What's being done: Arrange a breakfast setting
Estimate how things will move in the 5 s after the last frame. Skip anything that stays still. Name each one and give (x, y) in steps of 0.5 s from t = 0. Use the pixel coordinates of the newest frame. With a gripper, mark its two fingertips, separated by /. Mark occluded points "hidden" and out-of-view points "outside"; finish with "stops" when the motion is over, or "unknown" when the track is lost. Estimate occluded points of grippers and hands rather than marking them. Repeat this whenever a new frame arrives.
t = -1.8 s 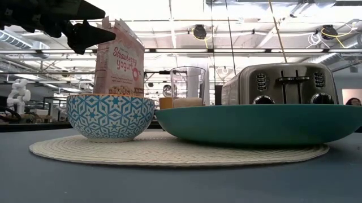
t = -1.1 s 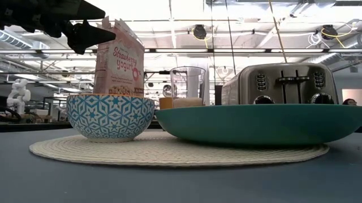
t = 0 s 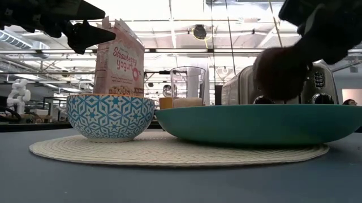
brown bagel: (281, 74) (286, 94) (287, 105) (288, 105) (289, 104) (295, 104) (302, 104) stops
robot's right gripper: (271, 72)/(260, 84) (279, 93)/(269, 102) (279, 112)/(269, 115) (278, 110)/(267, 113) (280, 109)/(265, 114) (276, 97)/(259, 103) (264, 62)/(248, 76) (216, 23)/(218, 43) (188, 22)/(200, 36) (176, 42)/(191, 50) (170, 73)/(185, 76)

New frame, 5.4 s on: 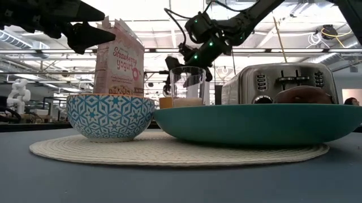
robot's right gripper: (169, 83)/(185, 85) (167, 89)/(182, 92) (169, 91)/(185, 95) (168, 92)/(184, 96) (168, 92)/(183, 97) (168, 96)/(183, 100) (165, 96)/(179, 102) (165, 98)/(178, 103) (167, 96)/(175, 99) (169, 97)/(173, 99) (170, 98)/(171, 98)

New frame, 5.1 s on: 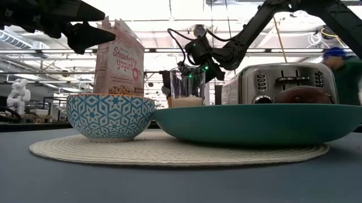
spoon with light blue handle: (179, 101) (179, 101) (177, 95) (180, 79) (210, 59) (240, 38) (270, 18) (294, 45) (317, 73) hidden (343, 127)
robot's right gripper: (171, 98)/(171, 98) (171, 98)/(171, 98) (167, 95)/(167, 95) (168, 78)/(169, 78) (181, 41)/(181, 41) (213, 9)/(213, 9) (246, 15)/(246, 16) (273, 44)/(273, 44) (295, 77)/(295, 78) (303, 103)/(304, 103) (303, 123)/(303, 124)

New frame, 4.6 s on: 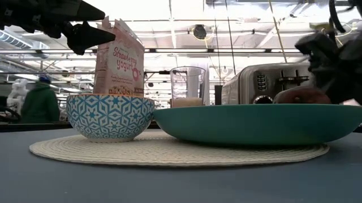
spoon with light blue handle: hidden (343, 127) (345, 132) (347, 135) stops
robot's left gripper: (115, 38)/(104, 19) (115, 38)/(104, 18) (115, 38)/(104, 18) (115, 38)/(104, 18) (115, 38)/(104, 18) (116, 36)/(105, 17) (111, 11)/outside (97, 13)/outside (88, 11)/(73, 0) (83, 15)/(70, 6) (94, 44)/(83, 36)
robot's right gripper: (305, 111)/(305, 111) (304, 126)/(304, 126) (311, 129)/(315, 133) (311, 129)/(321, 138) (318, 129)/(329, 138) (317, 112)/(326, 121) (306, 78)/(309, 89) (295, 21)/(293, 32) outside outside/(296, 3) (299, 0)/(298, 2)

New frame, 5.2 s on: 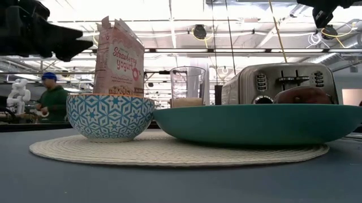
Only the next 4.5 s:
robot's left gripper: (94, 44)/(83, 36) (94, 55)/(83, 47) stops
robot's right gripper: (299, 1)/(299, 1) (301, 5)/(301, 5) (302, 19)/(302, 19) (295, 32)/(295, 32) (289, 36)/(289, 36) (283, 54)/(283, 54) (281, 58)/(281, 58) (280, 49)/(280, 49) stops

